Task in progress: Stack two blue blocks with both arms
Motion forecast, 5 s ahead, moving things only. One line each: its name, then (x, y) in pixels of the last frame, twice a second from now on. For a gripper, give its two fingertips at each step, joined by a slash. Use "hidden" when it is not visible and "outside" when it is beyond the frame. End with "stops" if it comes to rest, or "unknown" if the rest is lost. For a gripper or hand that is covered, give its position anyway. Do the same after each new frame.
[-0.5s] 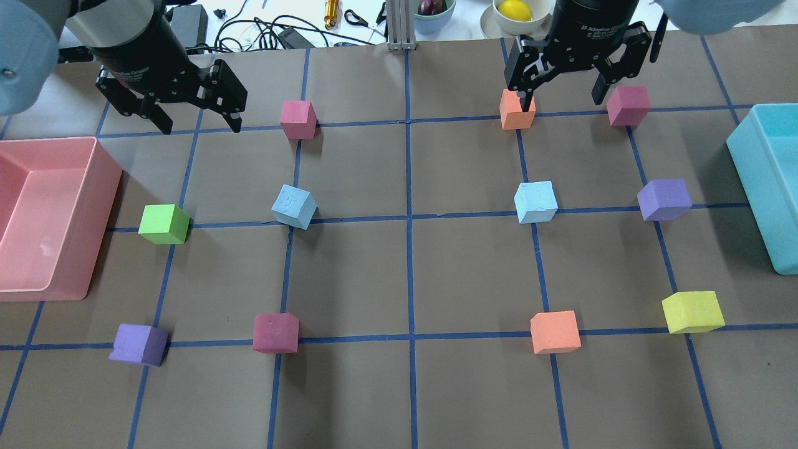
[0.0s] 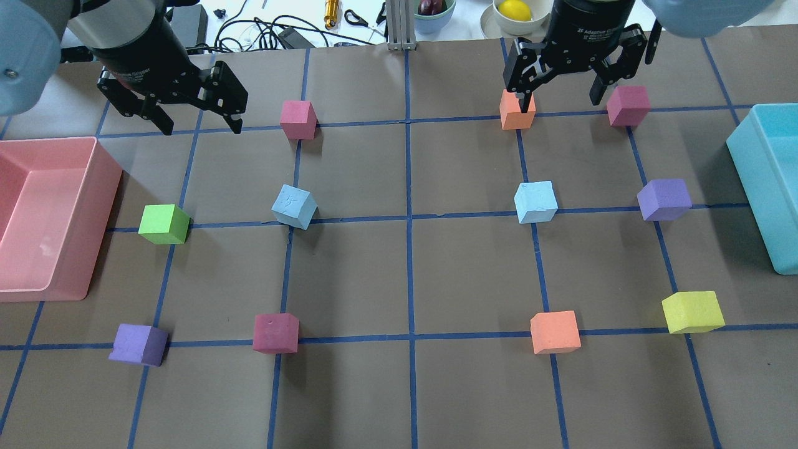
light blue block: (294, 206) (294, 206) (294, 206) (293, 207) (293, 208) (292, 208) (292, 210) (293, 212) (293, 213) (296, 208) (296, 182)
light blue block: (535, 202) (535, 202) (534, 201) (523, 185) (512, 170) (499, 155) (469, 143) (438, 131) (409, 120) stops
robot's left gripper: (176, 131)/(239, 130) (206, 155)/(262, 153) (252, 183)/(299, 185) (275, 199)/(318, 205) (279, 203)/(320, 210) (275, 201)/(315, 209) (274, 195)/(315, 203) (274, 199)/(315, 206) (275, 208)/(315, 217) (283, 207)/(305, 213) (281, 184)/(302, 188)
robot's right gripper: (525, 107)/(590, 101) (525, 113)/(587, 107) (524, 141)/(575, 137) (517, 180)/(561, 176) (516, 194)/(543, 192) (487, 138)/(509, 140) (415, 101)/(437, 104) (400, 109)/(421, 110) (401, 107)/(421, 109) (401, 105)/(423, 108) (397, 73)/(439, 80)

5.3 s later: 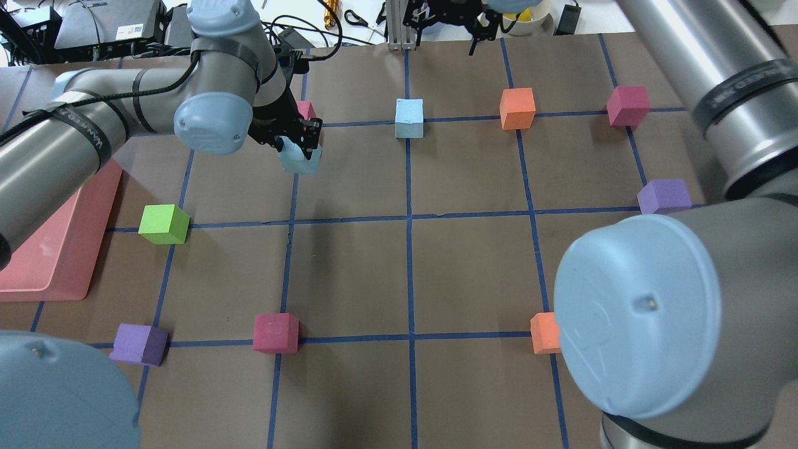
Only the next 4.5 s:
light blue block: (299, 155) (341, 120) (378, 102) (400, 98) (406, 101) stops
robot's left gripper: (287, 153)/(309, 155) (324, 117)/(347, 114) (373, 104)/(394, 99) (388, 99)/(409, 96) (393, 102)/(414, 99) (395, 101)/(416, 98) (390, 105)/(424, 100) (377, 89)/(422, 84) (294, 66)/(347, 65) (207, 112)/(270, 113)
robot's right gripper: (424, 41)/(473, 49) (500, 43)/(562, 50) (534, 105)/(597, 110) (531, 120)/(595, 124) stops

